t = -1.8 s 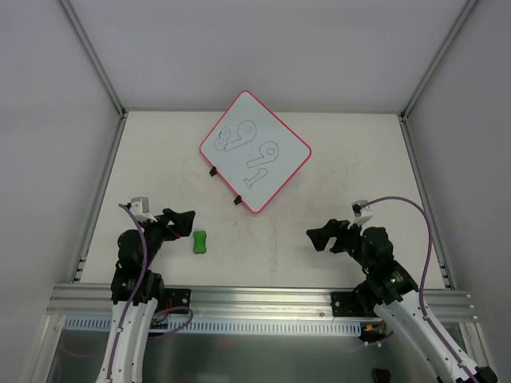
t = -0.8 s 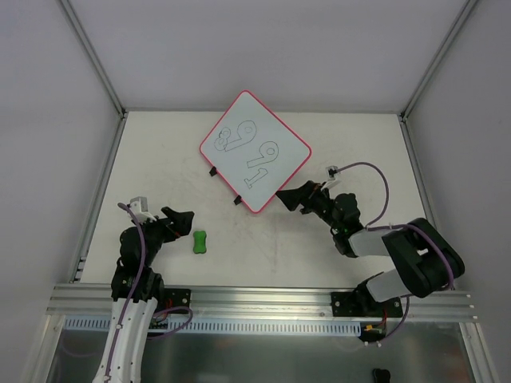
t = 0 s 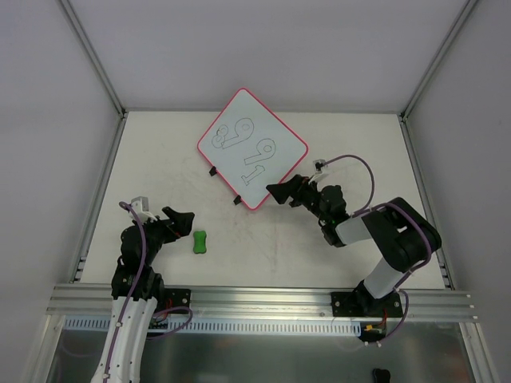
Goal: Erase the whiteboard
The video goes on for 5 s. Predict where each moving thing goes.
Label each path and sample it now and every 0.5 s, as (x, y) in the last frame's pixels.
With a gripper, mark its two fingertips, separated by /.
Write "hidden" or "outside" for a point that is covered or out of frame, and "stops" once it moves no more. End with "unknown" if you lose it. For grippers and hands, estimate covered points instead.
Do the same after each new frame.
robot's left gripper: (172, 219)/(192, 213) (172, 220)/(192, 214) (181, 219)/(204, 214) (181, 225)/(207, 220) (188, 225)/(214, 224) (190, 234)/(214, 233) (193, 239)/(212, 238) (195, 241)/(208, 239) stops
robot's right gripper: (268, 185)/(281, 186) (268, 179)/(273, 179) stops

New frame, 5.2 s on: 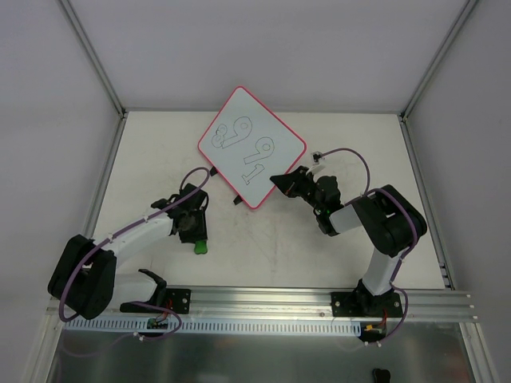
green eraser: (200, 243) (209, 186) (211, 148) (212, 141) (209, 142) (213, 140) (224, 134) (233, 134) (220, 148) (215, 152) (229, 151)
robot's left gripper: (199, 240)/(206, 239) (207, 184)/(213, 183) (208, 147)/(213, 145) (208, 134)/(213, 132) (207, 141)/(211, 138) (208, 139)/(213, 136) (223, 133)/(227, 131) (235, 131)/(240, 129) (222, 144)/(226, 142) (214, 150)/(219, 148) (230, 147)/(235, 146)

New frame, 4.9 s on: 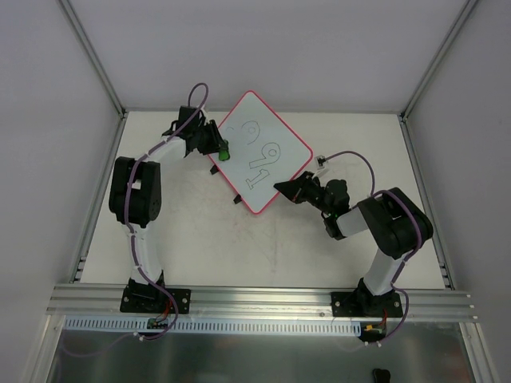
green eraser: (224, 151) (244, 152) (237, 145) (222, 145) (223, 138) (232, 129) (235, 126) (234, 126) (254, 129) (266, 134) (247, 134)
robot's left gripper: (224, 149)/(228, 147) (245, 150)/(250, 149) (236, 140)/(241, 139) (218, 149)/(222, 147) (219, 139)/(223, 137) (235, 125)/(239, 123) (237, 123)/(241, 121) (232, 123)/(236, 122) (253, 123)/(258, 123) (268, 132)/(273, 133) (242, 132)/(247, 131)

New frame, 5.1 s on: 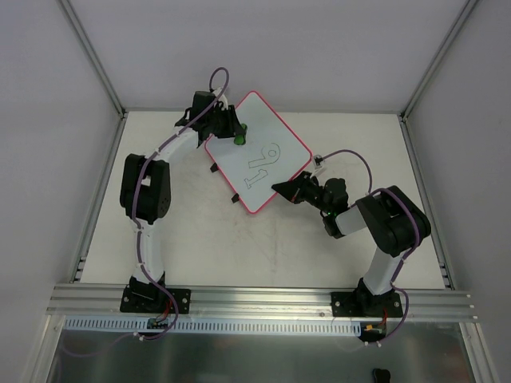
green eraser: (240, 134) (253, 141) (276, 149) (279, 151) (281, 153) (283, 160) (276, 160) (261, 160) (257, 168) (267, 175) (263, 174)
robot's left gripper: (240, 133)/(245, 132) (255, 139)/(260, 140) (276, 145)/(280, 147) (278, 146)/(283, 149) (282, 150)/(286, 152) (283, 158)/(287, 162) (280, 159)/(284, 162) (254, 159)/(259, 160) (258, 167)/(262, 168) (271, 174)/(276, 177) (273, 175)/(278, 178)

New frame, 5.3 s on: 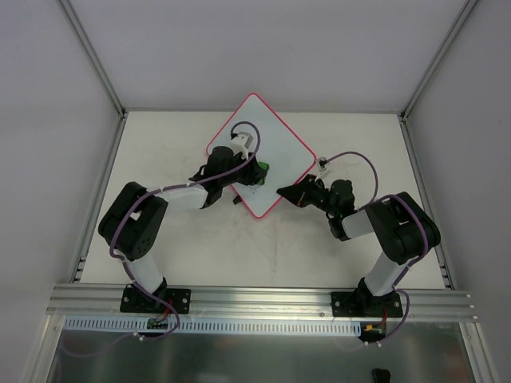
red-framed whiteboard: (259, 156) (259, 156) (259, 156) (259, 156) (259, 156) (259, 156) (247, 168) (234, 184) (232, 189) (235, 183) (243, 169)
green eraser: (261, 173) (250, 177) (253, 187) (262, 191) (256, 192) (251, 193) (245, 188) (227, 185) (201, 198) (196, 216) (197, 229)
robot's left gripper: (260, 172)/(265, 174) (246, 179)/(251, 179) (252, 187)/(258, 187) (265, 190)/(270, 191) (259, 190)/(264, 190) (250, 192)/(255, 192) (239, 197)/(245, 197) (226, 171)/(231, 170) (192, 199)/(196, 196) (193, 217)/(198, 214) (197, 234)/(201, 231)
robot's right gripper: (277, 191)/(277, 191) (276, 191)/(276, 191) (276, 191)/(277, 191) (277, 192)/(277, 192) (277, 191)/(277, 191) (277, 192)/(277, 192) (273, 197)/(273, 197) (264, 216)/(264, 216) (266, 216)/(266, 216) (271, 210)/(271, 210) (275, 193)/(275, 193)

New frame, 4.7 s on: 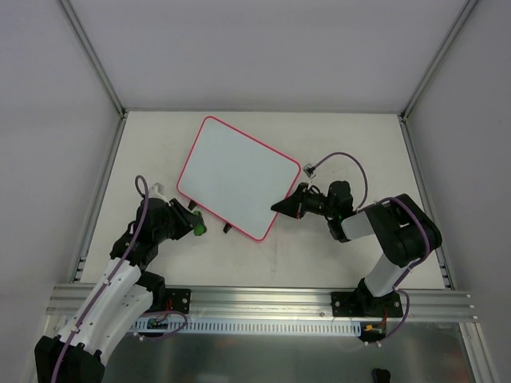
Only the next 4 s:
red-framed whiteboard: (238, 179) (248, 160) stops
green eraser: (198, 223) (196, 235) (202, 234) stops
robot's left gripper: (196, 222)/(201, 218) (194, 233)/(199, 230) (185, 236)/(206, 221) (185, 231)/(205, 217) (185, 230)/(205, 215) (182, 220)/(202, 208) (176, 216)/(198, 208) (169, 218)/(191, 211) (170, 220)/(192, 213)
robot's right gripper: (272, 206)/(272, 206) (278, 186)/(278, 186) (278, 186)/(278, 186) (280, 182)/(283, 180) (283, 182)/(293, 180) (306, 190)/(315, 185) (316, 205)/(334, 203) (324, 212)/(345, 214) (327, 212)/(347, 215)

